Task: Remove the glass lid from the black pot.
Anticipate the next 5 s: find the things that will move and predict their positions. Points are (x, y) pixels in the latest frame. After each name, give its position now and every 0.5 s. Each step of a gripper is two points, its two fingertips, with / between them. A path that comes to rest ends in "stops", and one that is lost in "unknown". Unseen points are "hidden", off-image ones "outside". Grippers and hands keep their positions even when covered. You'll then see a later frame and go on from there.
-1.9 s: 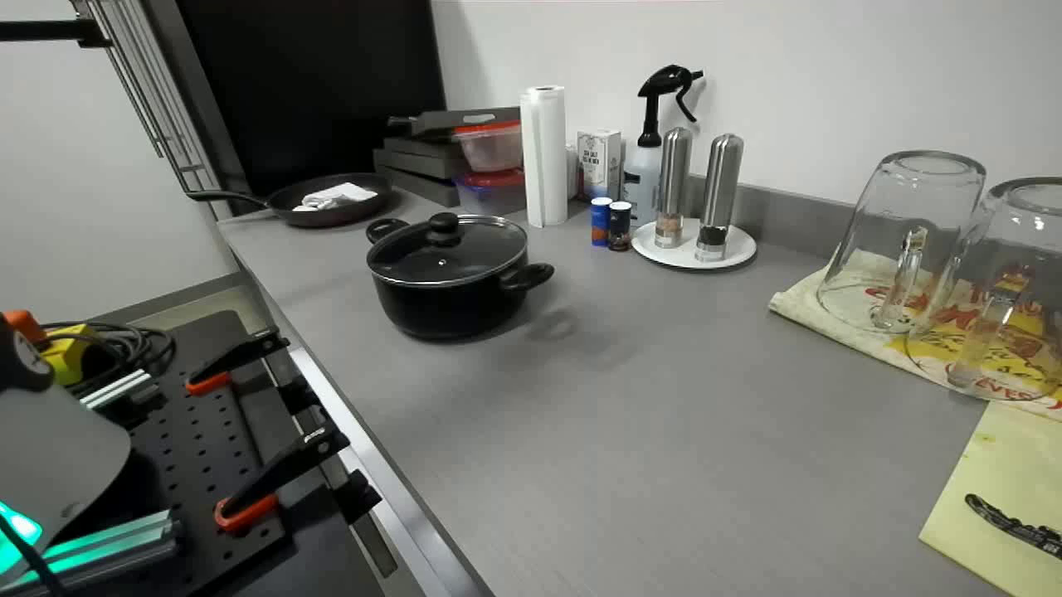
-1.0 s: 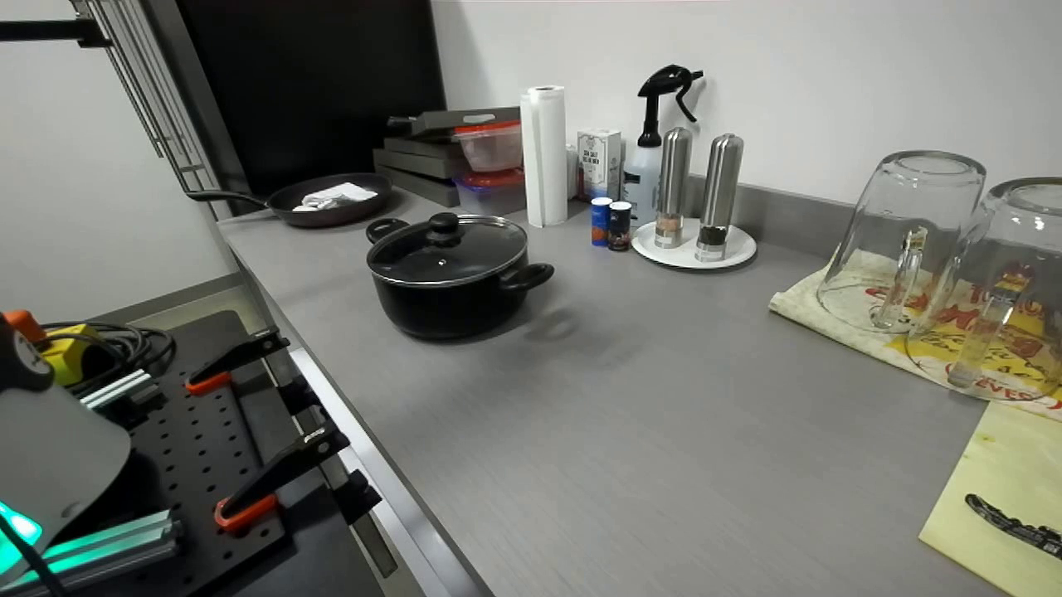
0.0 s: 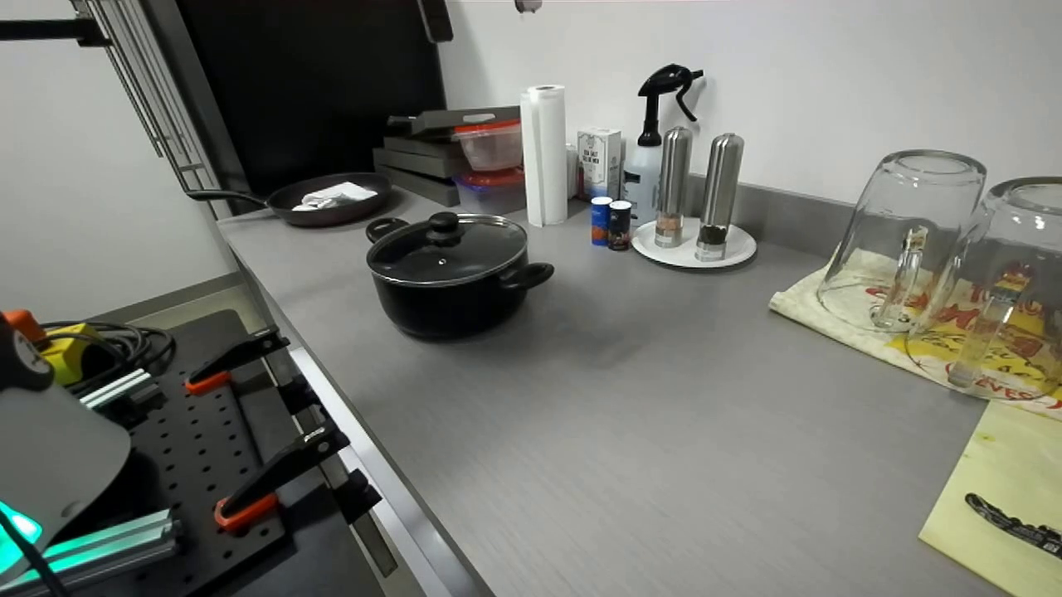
glass lid with black knob: (446, 247) (446, 247) (446, 247) (446, 247) (446, 247) (446, 247) (443, 247) (443, 246) (440, 213) (415, 189) (366, 188)
gripper: (535, 13)/(452, 45) (531, 119)/(460, 136) (525, 166)/(462, 175) (510, 191)/(451, 197) (483, 204)/(426, 207) (467, 224)/(411, 226) (460, 231)/(424, 232) (458, 228)/(428, 229) (458, 197)/(428, 200) (429, 166)/(400, 172) (380, 164)/(353, 170)

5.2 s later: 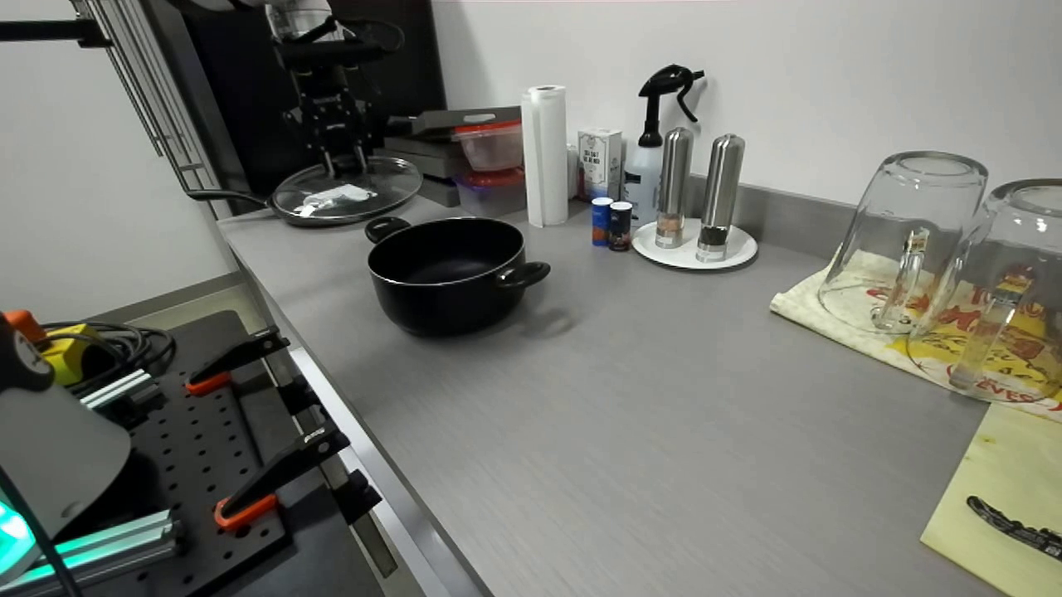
glass lid with black knob: (347, 187) (309, 208) (284, 221) (297, 232) (308, 251) (310, 259) (325, 262) (338, 266) stops
gripper: (363, 167)/(336, 173) (326, 192)/(300, 196) (305, 204)/(279, 207) (316, 213)/(291, 216) (331, 237)/(306, 239) (331, 243)/(307, 245) (348, 243)/(326, 249) (356, 246)/(335, 254) (359, 247)/(338, 255) (369, 248)/(329, 263) (368, 226)/(330, 243)

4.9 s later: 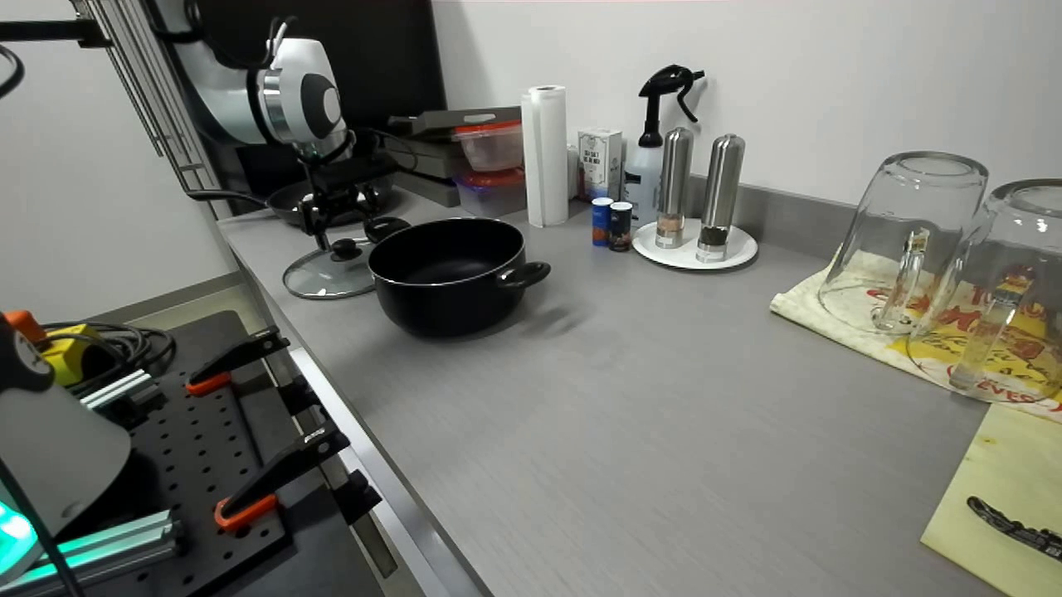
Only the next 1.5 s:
gripper: (368, 232)/(329, 248) (373, 194)/(335, 212) (392, 158)/(354, 178) (428, 131)/(386, 153)

